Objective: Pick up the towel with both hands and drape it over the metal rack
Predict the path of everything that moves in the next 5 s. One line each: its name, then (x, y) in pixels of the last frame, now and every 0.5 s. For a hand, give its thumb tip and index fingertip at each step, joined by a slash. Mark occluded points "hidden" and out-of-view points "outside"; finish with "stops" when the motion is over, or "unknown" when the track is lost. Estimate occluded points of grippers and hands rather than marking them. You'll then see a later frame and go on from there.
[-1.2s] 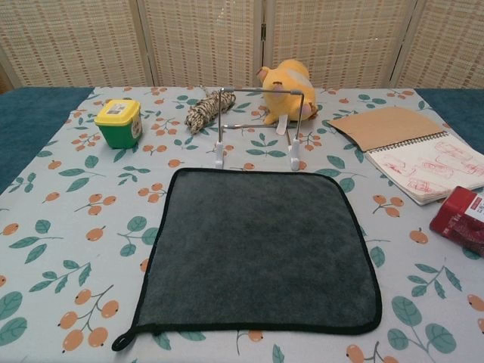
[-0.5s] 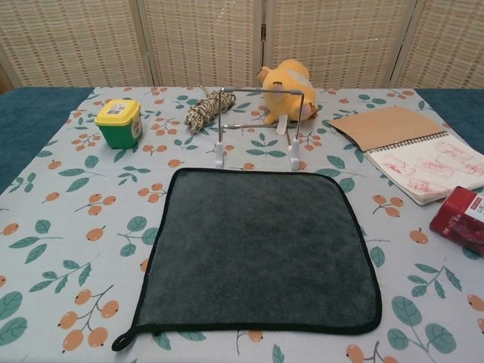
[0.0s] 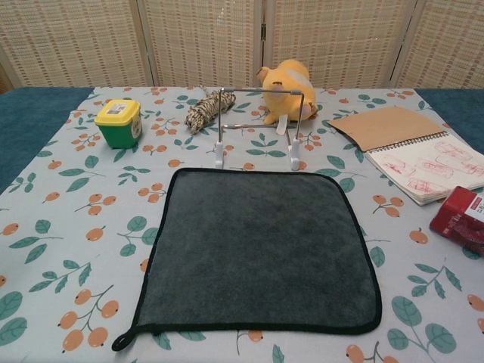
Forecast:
grey and blue towel: (259, 251) (259, 251) (259, 251) (259, 251) (259, 250) (261, 250) (261, 250) (260, 249) (260, 247) (259, 239) (261, 217)
left hand: outside (60, 259)/(97, 223) (106, 309)/(147, 278) (127, 323)/(164, 297) (144, 329)/(176, 307) (161, 316)/(170, 308) (161, 316)/(171, 307) (158, 316)/(169, 306) (155, 315)/(166, 305) (156, 299)/(166, 288) (171, 226)/(180, 214)
right hand: outside (482, 256)/(433, 207) (457, 293)/(405, 243) (451, 302)/(401, 252) (451, 306)/(402, 256) (439, 310)/(392, 261) (401, 321)/(361, 280) (382, 326)/(344, 285) (364, 321)/(333, 287) (348, 298)/(332, 278) (345, 238)/(339, 223)

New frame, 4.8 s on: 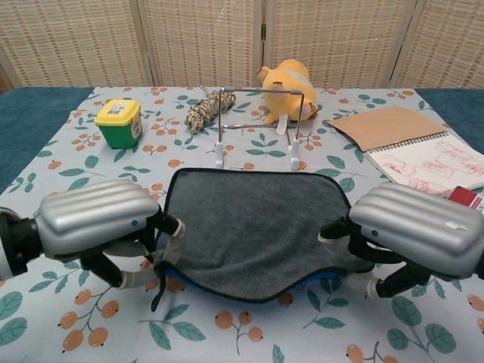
grey and blue towel: (259, 232) (263, 194) (267, 133) (266, 107) (260, 94) (256, 94) (259, 95) (257, 99) (257, 106) (265, 126) (265, 126)
left hand: (159, 275)/(169, 263) (188, 154)/(195, 140) (201, 77)/(206, 60) (204, 33)/(206, 18) (194, 13)/(196, 0) (193, 17)/(192, 3) (203, 21)/(202, 8) (200, 24)/(199, 11) (191, 32)/(191, 20) (187, 51)/(197, 10) (134, 61)/(145, 21)
right hand: (344, 278)/(336, 264) (346, 178)/(344, 163) (344, 82)/(345, 65) (333, 45)/(335, 26) (320, 31)/(323, 13) (306, 29)/(308, 13) (313, 30)/(315, 14) (306, 40)/(307, 25) (291, 56)/(293, 44) (302, 65)/(312, 29) (358, 57)/(341, 13)

